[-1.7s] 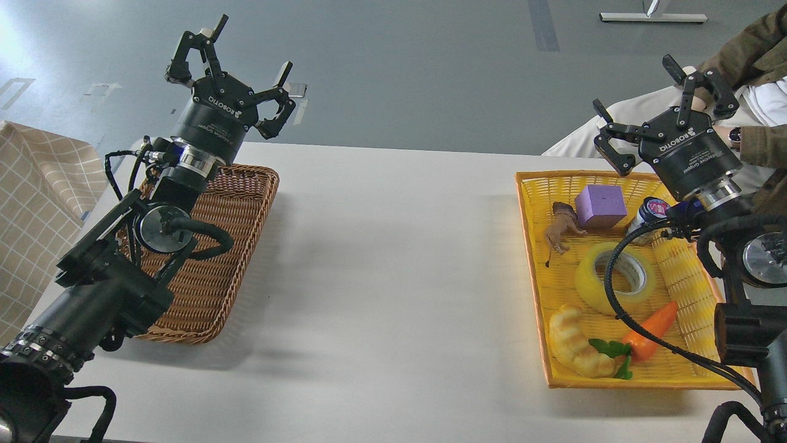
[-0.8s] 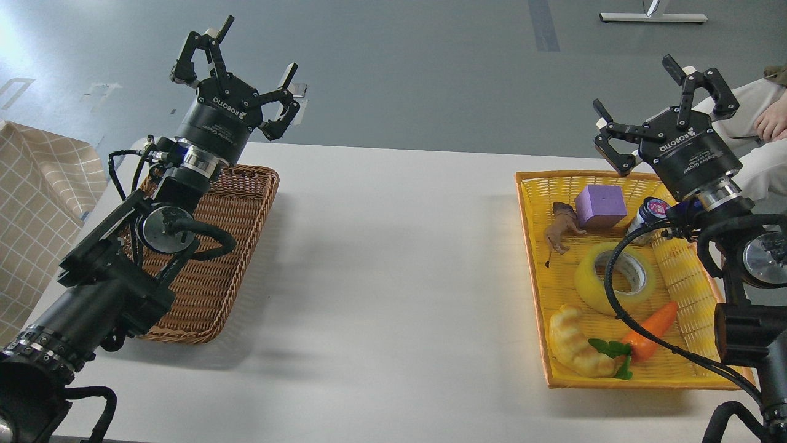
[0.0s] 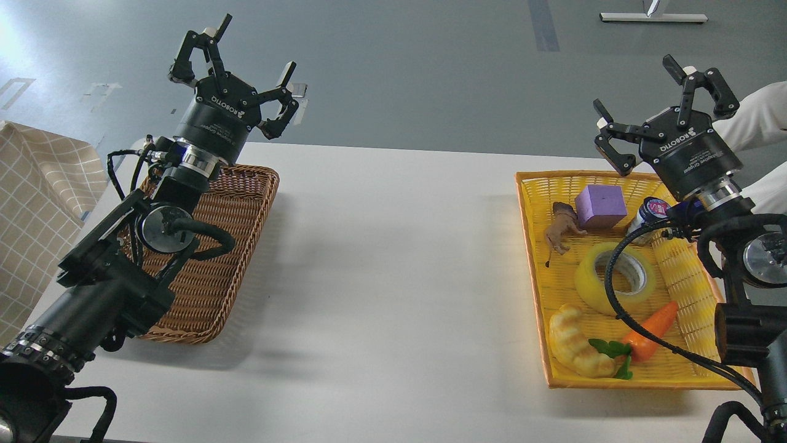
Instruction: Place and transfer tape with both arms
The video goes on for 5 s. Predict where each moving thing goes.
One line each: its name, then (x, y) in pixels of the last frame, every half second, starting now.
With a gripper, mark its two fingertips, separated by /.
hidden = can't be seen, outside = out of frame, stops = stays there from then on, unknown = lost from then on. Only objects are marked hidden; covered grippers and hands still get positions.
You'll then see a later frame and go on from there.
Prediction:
robot's left gripper: (227, 20)/(286, 62) (226, 20)/(286, 62) (226, 20)/(285, 62) (226, 20)/(285, 61) (226, 20)/(285, 61) (223, 18)/(283, 60) (218, 17)/(278, 59) (202, 10)/(265, 53) (191, 14)/(254, 55) stops
robot's right gripper: (664, 60)/(600, 99) (665, 53)/(599, 93) (665, 53)/(600, 93) (665, 56)/(600, 96) (664, 57)/(599, 97) (638, 102)/(601, 157) (662, 142)/(677, 190) (649, 163)/(698, 183) (668, 156)/(717, 171) (680, 207)/(733, 214) (647, 243)/(695, 245)

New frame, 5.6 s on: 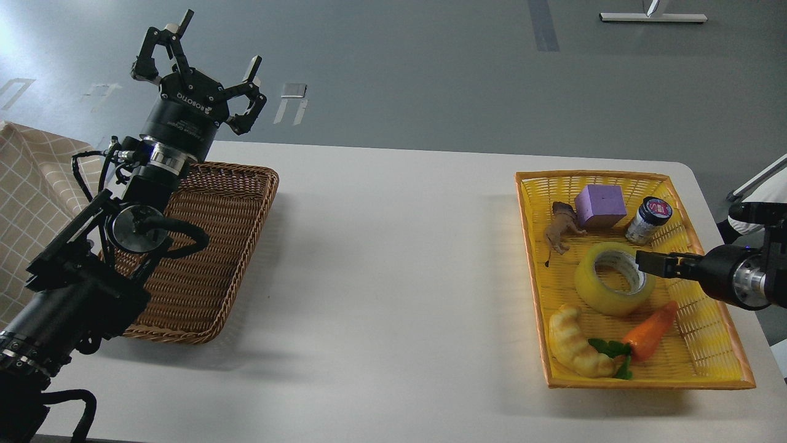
yellow tape roll: (616, 278) (616, 278) (615, 277) (607, 242) (537, 193) (431, 208) (416, 227) (402, 245) (388, 255) (392, 255) (396, 256)
robot's right gripper: (638, 256)/(682, 258) (633, 264)/(659, 266) (635, 267)/(646, 268) (638, 251)/(638, 251) (591, 160)/(591, 160) (451, 192)/(451, 192) (422, 242)/(422, 242) (416, 242)/(416, 242) (391, 244)/(429, 226) (391, 213)/(435, 200) (510, 59)/(530, 100)

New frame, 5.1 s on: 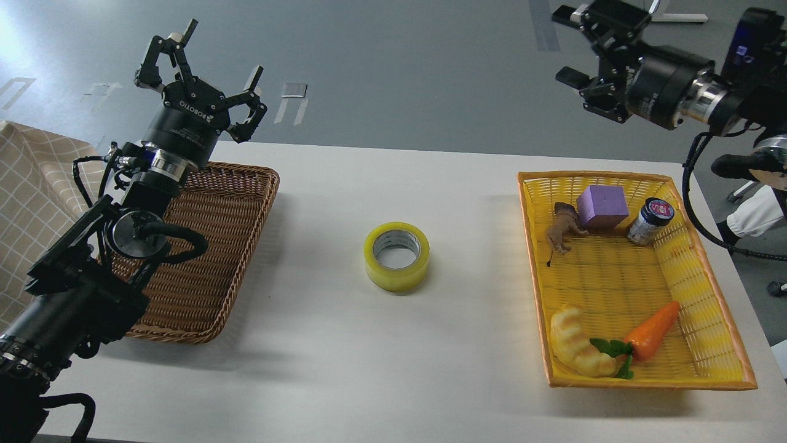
yellow tape roll: (397, 256) (397, 256) (397, 256) (397, 256) (397, 256) (397, 256) (397, 256) (397, 256) (393, 242) (387, 225) (321, 178)
robot's left gripper: (193, 24)/(254, 66) (185, 10)/(244, 57) (231, 26)/(271, 77) (352, 106)/(327, 120) (387, 205)/(357, 174) (393, 244)/(366, 215) (394, 236)/(363, 213) (394, 244)/(361, 223) (386, 245)/(376, 239) (381, 244)/(381, 244) (327, 150)/(327, 150)
robot's right gripper: (565, 9)/(562, 68) outside (729, 46)/(655, 88) (736, 92)/(665, 128) (733, 106)/(664, 140) (725, 116)/(658, 149) (723, 125)/(656, 158) (718, 129)/(652, 161) (717, 132)/(652, 164) (711, 134)/(647, 166) (710, 135)/(645, 166)

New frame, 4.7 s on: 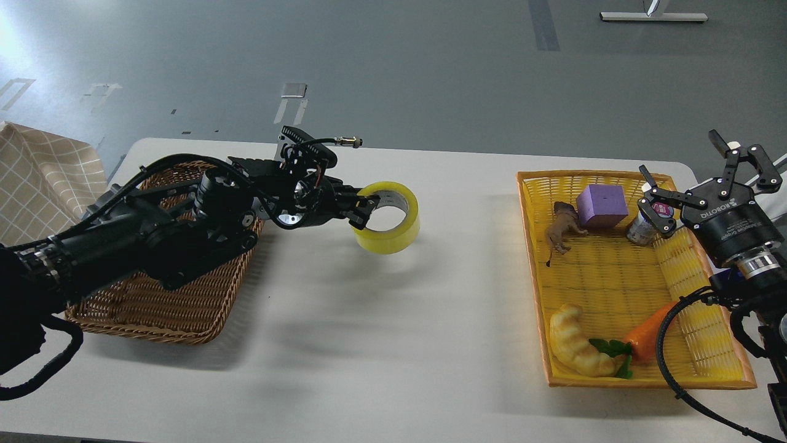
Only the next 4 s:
yellow tape roll: (385, 218) (279, 164) (214, 210) (198, 237) (194, 245) stops
robot's left gripper: (375, 203)/(375, 203) (258, 139)/(258, 139) (197, 195)/(197, 195) (181, 221)/(181, 221) (192, 228)/(159, 219) (179, 158)/(137, 162) outside outside/(295, 4) (259, 44)/(306, 91)
robot's right gripper: (710, 134)/(646, 166) (706, 137)/(642, 168) (694, 138)/(631, 168) (692, 140)/(629, 171) (691, 141)/(629, 171) (691, 141)/(629, 172) (700, 105)/(633, 139) (716, 13)/(640, 58) (674, 7)/(608, 61)

